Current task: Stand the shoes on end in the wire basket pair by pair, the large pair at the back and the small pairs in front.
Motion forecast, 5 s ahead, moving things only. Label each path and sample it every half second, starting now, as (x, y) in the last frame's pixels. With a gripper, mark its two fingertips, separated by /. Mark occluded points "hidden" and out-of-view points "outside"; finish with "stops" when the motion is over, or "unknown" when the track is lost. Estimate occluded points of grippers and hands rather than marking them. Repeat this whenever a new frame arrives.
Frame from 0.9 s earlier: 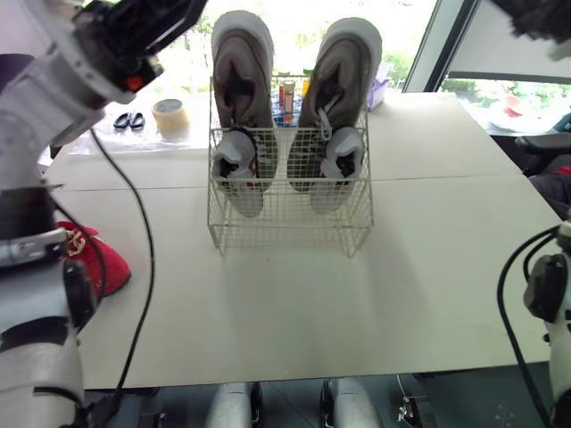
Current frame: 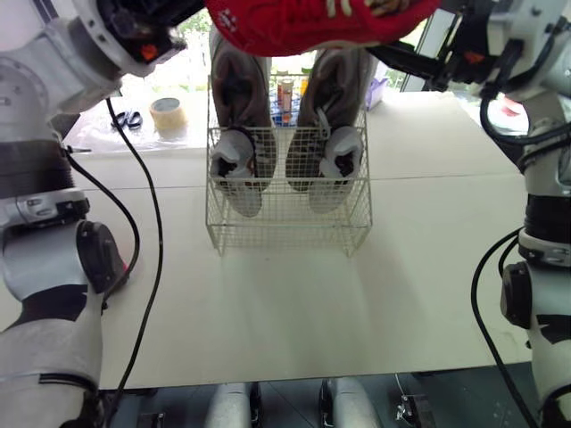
small red shoe: (321, 13) (302, 5) (250, 3) (281, 12) (297, 20) (354, 43) (365, 134) (344, 195) (346, 204) (354, 202) (348, 202)
left gripper: (245, 0)/(254, 7) outside outside outside (231, 0)/(247, 2) (256, 87)/(277, 92) (245, 168)/(272, 173) (235, 201)/(263, 208) (225, 207)/(252, 217) (213, 210)/(241, 223) (102, 175)/(101, 183)
right gripper: (366, 46)/(393, 0) (361, 42)/(410, 0) (353, 5)/(375, 0) outside outside (419, 0)/(426, 0) (391, 116)/(399, 102) (354, 195)/(364, 170) (359, 193)/(372, 156) (375, 177)/(390, 126) (357, 186)/(350, 123)

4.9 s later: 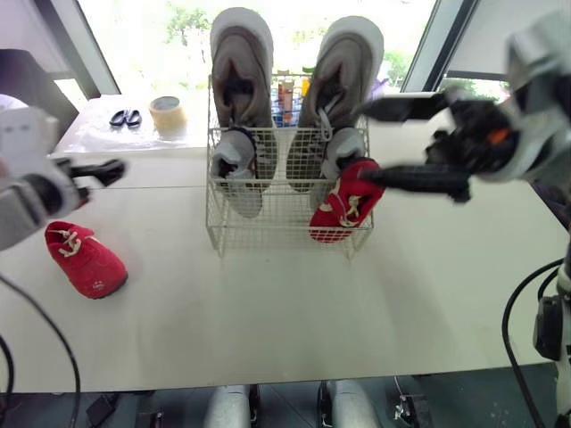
small red shoe: (86, 259) (86, 259) (92, 254) (90, 234) (103, 211) (173, 178) (244, 145) (244, 162) (244, 178) (244, 192) (244, 196)
left gripper: (120, 162)/(125, 168) (29, 224)/(4, 244) (71, 242)/(75, 249) (75, 217)/(79, 223) (92, 191)/(96, 196) (157, 163)/(164, 166) (223, 134)/(231, 136) (224, 153)/(232, 156) (224, 171)/(232, 175) (220, 194)/(231, 200) (196, 234)/(222, 243)
right gripper: (358, 176)/(354, 111) (353, 227)/(335, 168) (362, 284)/(332, 217) (358, 276)/(335, 214) (356, 266)/(339, 209) (364, 248)/(348, 194) (373, 231)/(358, 180) (369, 230)/(357, 180) (366, 229)/(355, 179) (364, 230)/(355, 181) (367, 242)/(358, 193)

